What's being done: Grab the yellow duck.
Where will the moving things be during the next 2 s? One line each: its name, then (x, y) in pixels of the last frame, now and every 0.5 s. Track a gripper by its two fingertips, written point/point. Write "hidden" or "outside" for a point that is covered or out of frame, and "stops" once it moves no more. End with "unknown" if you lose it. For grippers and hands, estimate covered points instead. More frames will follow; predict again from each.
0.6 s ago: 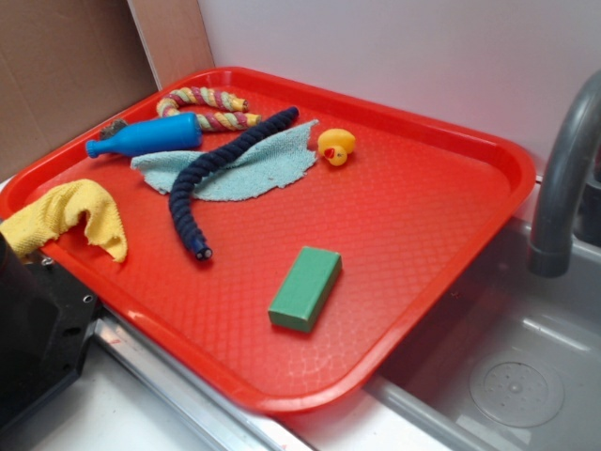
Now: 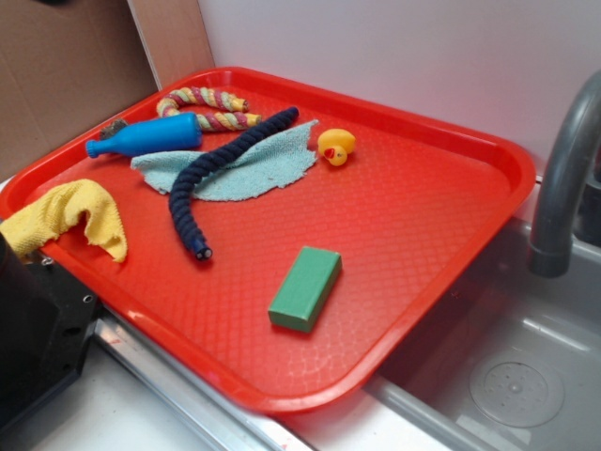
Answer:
black robot gripper: outside outside (300, 96)/(333, 127) (329, 144)/(354, 179) (325, 149)/(350, 179)

